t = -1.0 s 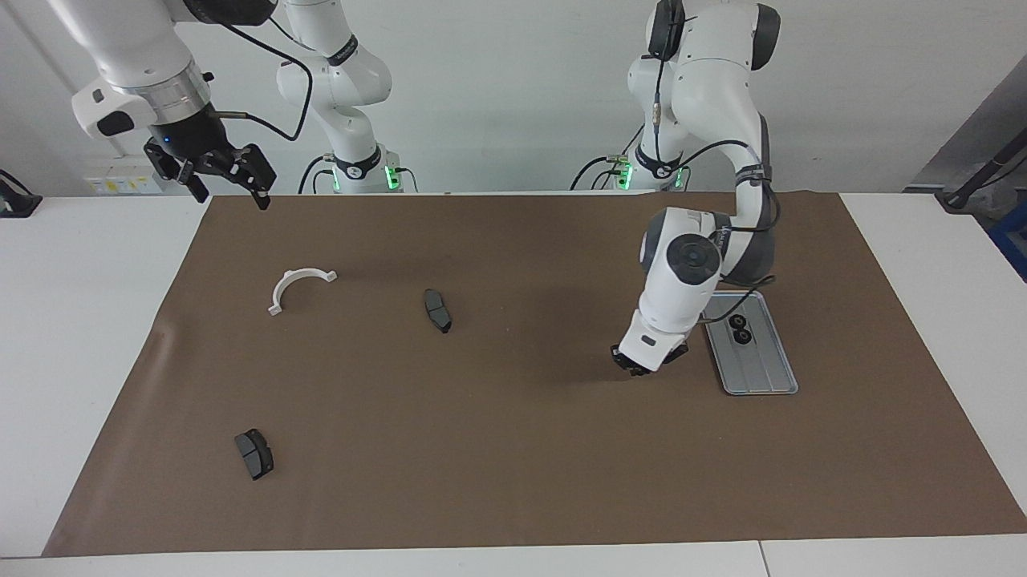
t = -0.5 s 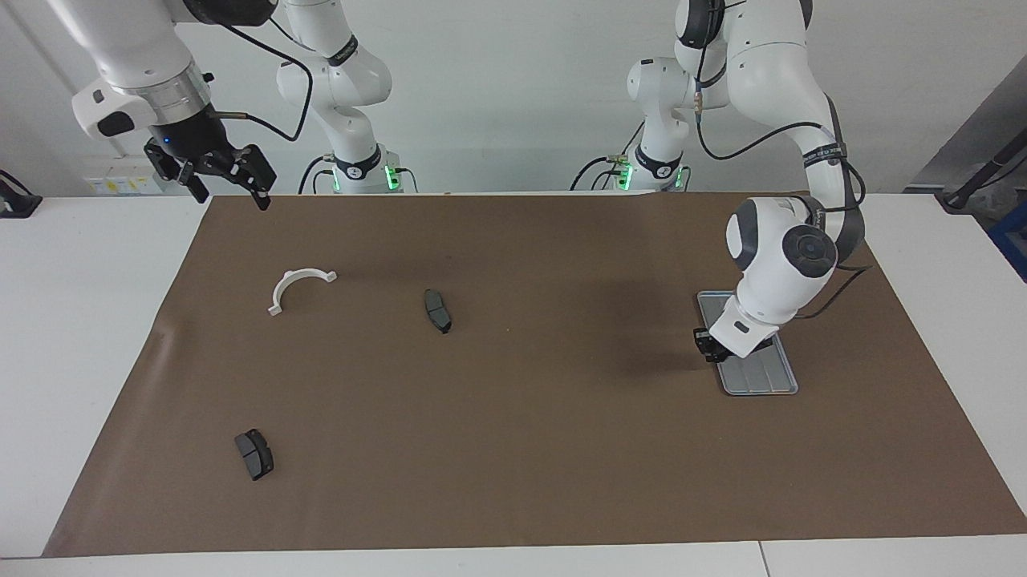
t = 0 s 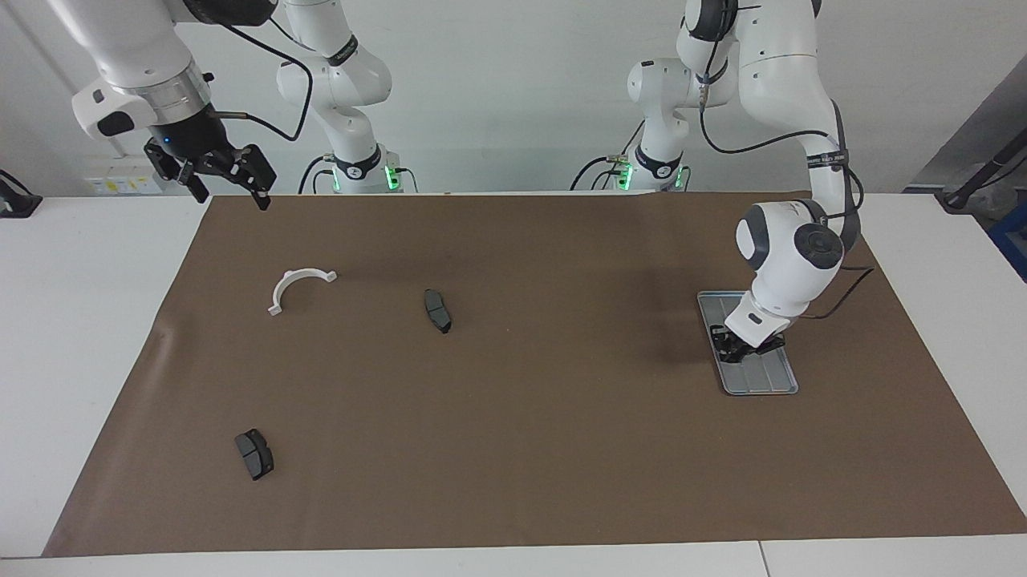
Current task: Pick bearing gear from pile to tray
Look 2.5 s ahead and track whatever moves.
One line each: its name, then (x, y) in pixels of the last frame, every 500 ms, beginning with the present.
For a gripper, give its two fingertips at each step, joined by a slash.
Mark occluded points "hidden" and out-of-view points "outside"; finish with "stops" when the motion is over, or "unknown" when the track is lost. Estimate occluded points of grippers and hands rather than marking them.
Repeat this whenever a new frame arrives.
robot's left gripper: (726, 358)/(737, 359) (723, 356)/(745, 357) (723, 352)/(752, 354) (737, 313)/(769, 317) (757, 239)/(808, 245) (764, 206)/(822, 212)

